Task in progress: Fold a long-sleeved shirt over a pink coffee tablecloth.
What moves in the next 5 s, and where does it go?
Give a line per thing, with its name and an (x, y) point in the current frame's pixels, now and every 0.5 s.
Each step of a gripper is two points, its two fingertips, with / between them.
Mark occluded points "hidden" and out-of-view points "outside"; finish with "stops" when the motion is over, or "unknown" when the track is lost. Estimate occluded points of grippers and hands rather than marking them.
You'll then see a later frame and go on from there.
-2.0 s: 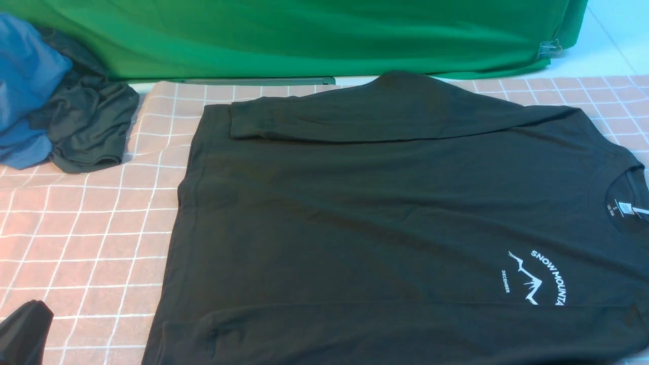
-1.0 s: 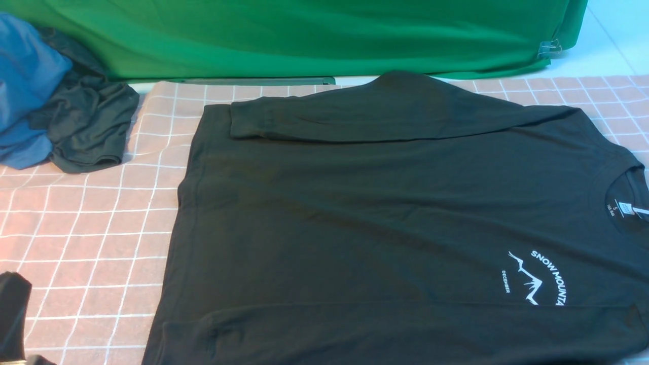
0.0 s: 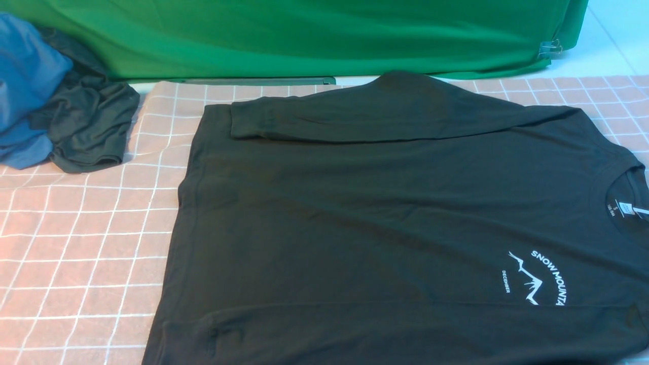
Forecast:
robot's left gripper: outside (147, 312)/(148, 312) (154, 331)/(165, 331) (155, 327)/(201, 327) (184, 331)/(188, 331) (177, 265)/(181, 265) (203, 168)/(206, 168) (219, 137)/(221, 138) (233, 135)/(236, 135) (218, 89)/(243, 87) (211, 111)/(230, 102)
robot's right gripper: outside outside (538, 254)/(541, 253) (516, 234)/(519, 232) (514, 234)/(517, 232) (513, 227)/(517, 225) (513, 220)/(517, 218) stops

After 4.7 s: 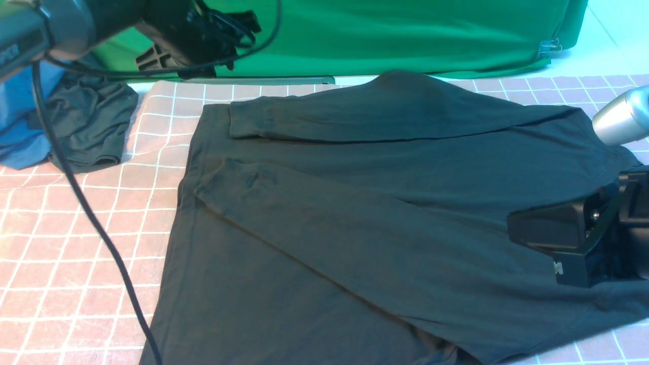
robot's left gripper: (215, 70)/(233, 63) (219, 129)/(242, 120) (230, 130)/(244, 127) (243, 114)/(243, 114) (227, 80)/(227, 79) (209, 126)/(210, 126) (200, 169)/(202, 168) (194, 201)/(195, 201) (155, 282)/(170, 278) outside outside
robot's right gripper: (512, 221)/(519, 218) (512, 221)/(519, 218) (511, 221)/(519, 218) (511, 222)/(520, 218) (536, 214)/(546, 210) (581, 191)/(593, 187) (595, 179)/(610, 175) (594, 179)/(611, 174) (597, 186)/(616, 181) (597, 186)/(616, 181) (605, 208)/(624, 203)

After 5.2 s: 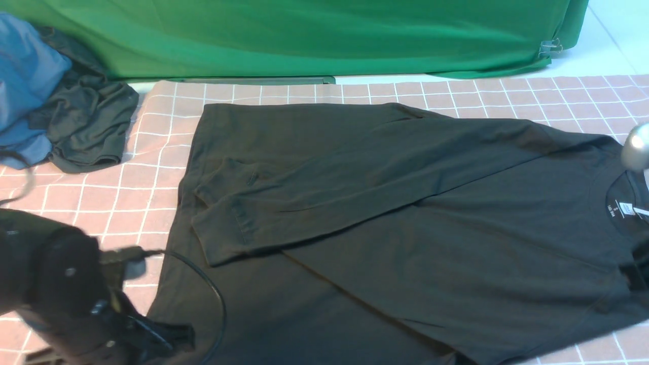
dark long-sleeved shirt: (390, 237) (383, 244) (383, 245) (383, 245) (383, 245) (383, 245) (383, 246) (383, 223) (386, 194) (387, 174) (387, 171)
robot's left gripper: outside outside outside (87, 362)/(92, 361) (86, 363)/(92, 362) (87, 363)/(92, 362) outside (78, 292)/(83, 290) (135, 133)/(139, 132) (186, 79)/(189, 78) (193, 90)/(201, 87)
robot's right gripper: (638, 261)/outside (559, 348)/(579, 337) (576, 330)/(616, 319) (533, 357)/(569, 336) outside/(568, 352) (529, 357)/(536, 349) (555, 354)/(558, 350) (554, 309)/(557, 306) (548, 173)/(552, 171) (513, 121)/(516, 119) (487, 124)/(503, 116)

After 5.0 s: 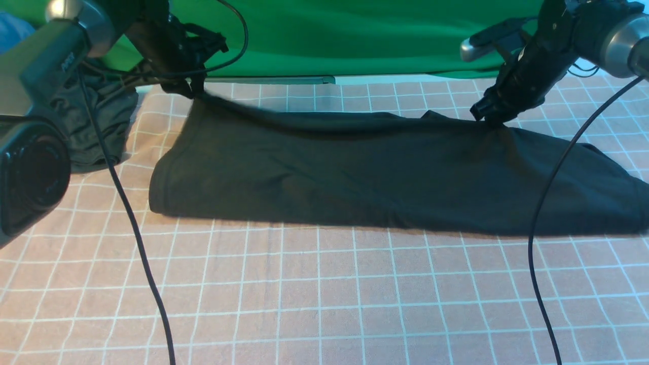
robot's left gripper: (193, 90)/(201, 87) (236, 94)/(239, 93) (309, 142)/(310, 142) (274, 102)/(275, 101) (217, 73)/(218, 73) (216, 179)/(217, 178) (216, 175)/(217, 175) (216, 175)/(217, 174) (215, 181)/(216, 180) (174, 168)/(175, 167) (148, 175)/(170, 167)
robot's right gripper: (487, 124)/(503, 116) (429, 113)/(431, 112) (381, 131)/(383, 131) (416, 91)/(419, 90) (590, 103)/(596, 103) (571, 145)/(591, 142) (564, 161)/(577, 160) (588, 127)/(591, 126) (577, 128)/(586, 126) (622, 90)/(636, 88) (631, 60)/(634, 60)

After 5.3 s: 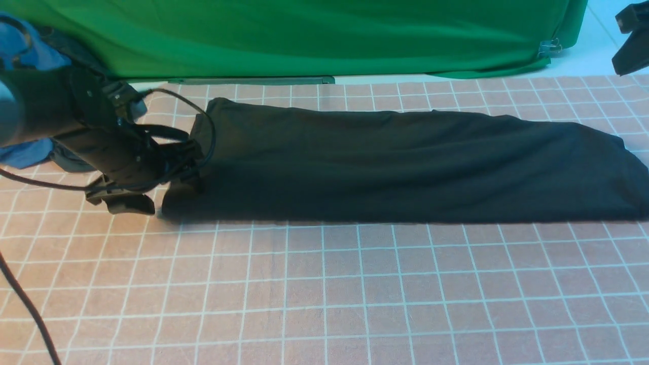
dark long-sleeved shirt: (398, 166) (375, 177) (340, 195) (327, 202) (327, 202) (353, 194) (338, 190) (284, 192) (258, 199) (255, 204) (255, 204)
robot's left gripper: (155, 205)/(200, 187) (170, 212)/(173, 210) (77, 224)/(82, 222) (34, 231)/(82, 219) (87, 180)/(88, 180) (28, 147)/(30, 147) (16, 143)/(17, 142) (30, 140)/(32, 139) (17, 134)/(19, 133) (15, 134)/(17, 133) (20, 125)/(22, 124)
robot's right gripper: (619, 66)/(622, 66) (619, 61)/(623, 61) (618, 117)/(631, 118) (564, 158)/(613, 159) (543, 195)/(573, 194) (582, 154)/(589, 154) (506, 75)/(514, 74) (279, 83)/(287, 83) (170, 143)/(179, 143) (154, 170)/(174, 171) (214, 156)/(225, 152)

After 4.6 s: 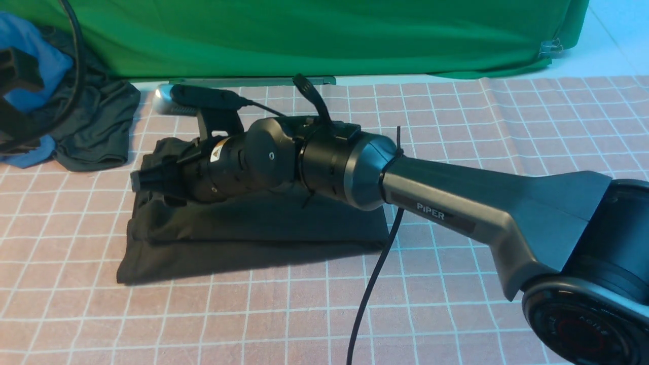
robot's left gripper: (15, 134)/(17, 133) (42, 119)/(44, 118) (182, 171)/(183, 170) (166, 242)/(167, 241) (137, 171)/(138, 170) (134, 195)/(150, 188) (141, 203)/(157, 198) (131, 182)/(136, 181) (123, 173)/(130, 171) (147, 157)/(167, 150) (171, 183)/(172, 183)
robot's right gripper: (149, 178)/(173, 179) (278, 107)/(282, 106) (418, 60)/(420, 59) (427, 74)/(430, 73) (426, 70)/(428, 69) (419, 70)/(421, 69) (417, 70)/(419, 69) (416, 70)/(419, 69) (416, 70)/(419, 69) (415, 70)/(418, 69) (418, 79)/(421, 78)

